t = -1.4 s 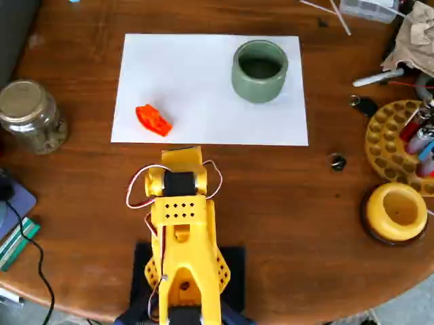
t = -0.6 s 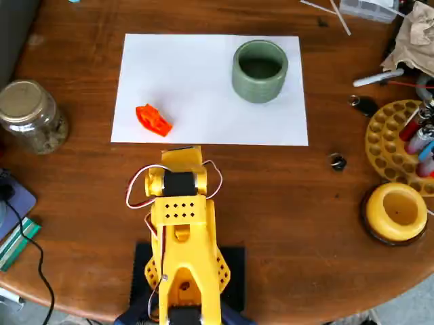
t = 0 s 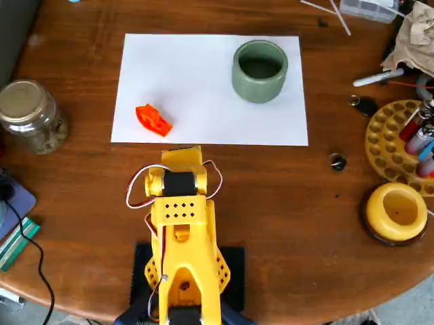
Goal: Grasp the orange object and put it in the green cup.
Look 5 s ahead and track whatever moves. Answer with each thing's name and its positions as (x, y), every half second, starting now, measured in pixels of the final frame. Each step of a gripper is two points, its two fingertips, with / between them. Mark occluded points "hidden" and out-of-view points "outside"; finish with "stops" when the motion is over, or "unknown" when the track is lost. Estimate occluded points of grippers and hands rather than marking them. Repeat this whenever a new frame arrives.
orange toy boat: (153, 120) (153, 120) (153, 120) (153, 120) (153, 120) (153, 120) (153, 120) (153, 120) (151, 118) (155, 107) (187, 74)
gripper: (187, 166)/(187, 166) (177, 141)/(177, 141) (148, 134)/(148, 134) (147, 124)/(147, 124) (151, 129)/(151, 129) (151, 127)/(151, 127) (148, 123)/(171, 116) (139, 118)/(161, 111) (140, 117)/(149, 115) (141, 109)/(145, 108) (182, 73)/(186, 73)

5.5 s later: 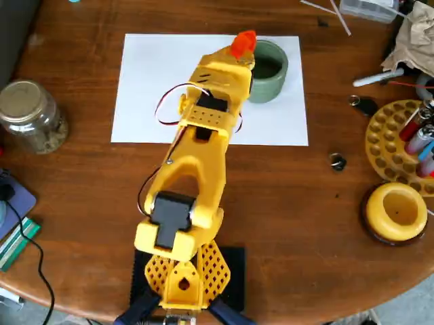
orange toy boat: (241, 48) (261, 49) (261, 58) (261, 65) (262, 66) (262, 67) (261, 68) stops
gripper: (236, 46)/(240, 47) (253, 46)/(258, 47) (258, 45)/(262, 46) (254, 43)/(271, 47) (234, 52)/(234, 52) (200, 126)/(200, 126) (193, 166)/(193, 166) stops

